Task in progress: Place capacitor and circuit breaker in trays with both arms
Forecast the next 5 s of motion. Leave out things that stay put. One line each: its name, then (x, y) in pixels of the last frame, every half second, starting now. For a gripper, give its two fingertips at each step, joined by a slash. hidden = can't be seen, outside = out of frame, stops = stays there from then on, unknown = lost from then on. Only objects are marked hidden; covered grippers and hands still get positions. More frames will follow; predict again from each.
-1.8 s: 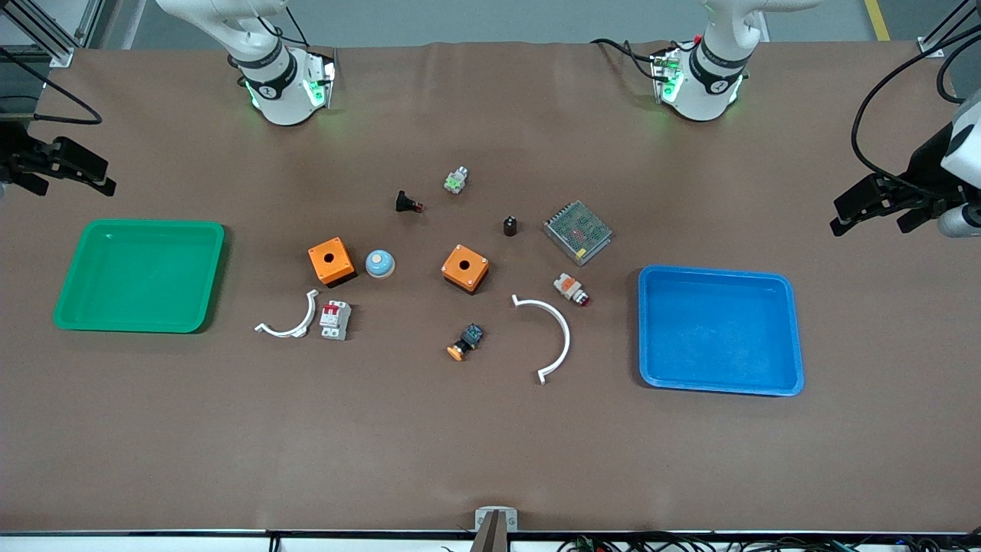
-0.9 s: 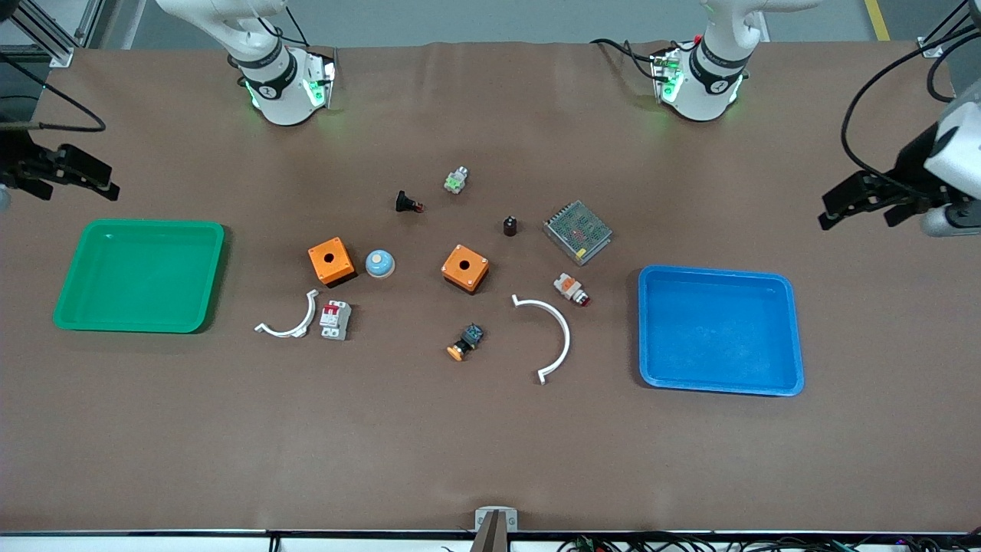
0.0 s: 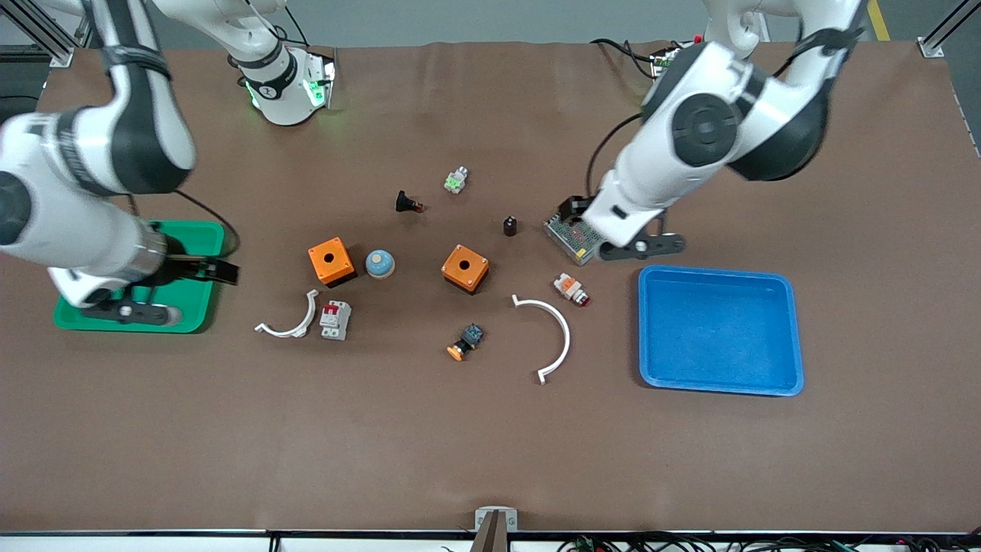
white and red circuit breaker: (334, 319) (334, 319) (334, 319) (334, 319) (334, 319) (310, 314) (246, 302) (182, 290) (138, 278) stops
small black cylindrical capacitor: (510, 225) hidden hidden hidden hidden hidden hidden hidden hidden (685, 305) (700, 314)
robot's left gripper: (571, 221)/(621, 216) (509, 234)/(553, 225) (486, 219)/(526, 212) (488, 224)/(527, 219) (491, 223)/(529, 218) (494, 225)/(522, 222) (501, 226)/(514, 224) (501, 237)/(515, 235) (560, 275)/(575, 271) (659, 303)/(675, 300) (703, 317)/(719, 314)
robot's right gripper: (185, 275)/(235, 280) (284, 306)/(326, 313) (309, 316)/(349, 324) (316, 319)/(354, 327) (319, 317)/(353, 324) (327, 321)/(343, 325) (251, 324)/(268, 329) (165, 295)/(183, 297) (126, 279)/(143, 279) (127, 273)/(143, 273) (134, 275)/(150, 275)

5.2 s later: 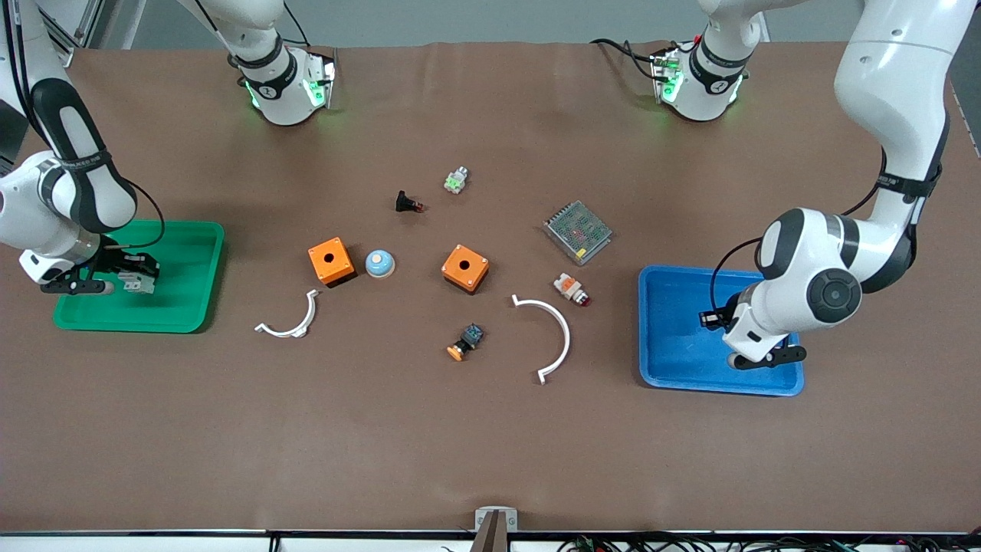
robot's left gripper: (707, 321)/(722, 318) (708, 323)/(723, 321) (704, 324)/(719, 322) (704, 329)/(740, 323) (768, 301)/(815, 295) (828, 250)/(884, 244) (856, 236)/(917, 229) (856, 229)/(920, 223) stops
robot's right gripper: (135, 273)/(154, 273) (95, 276)/(135, 273) (103, 284)/(149, 285) (116, 261)/(166, 259) (90, 248)/(145, 245) (92, 250)/(150, 248) (92, 244)/(150, 242) (73, 220)/(133, 219) (55, 205)/(117, 204) (56, 215)/(118, 214) (54, 218)/(116, 216)

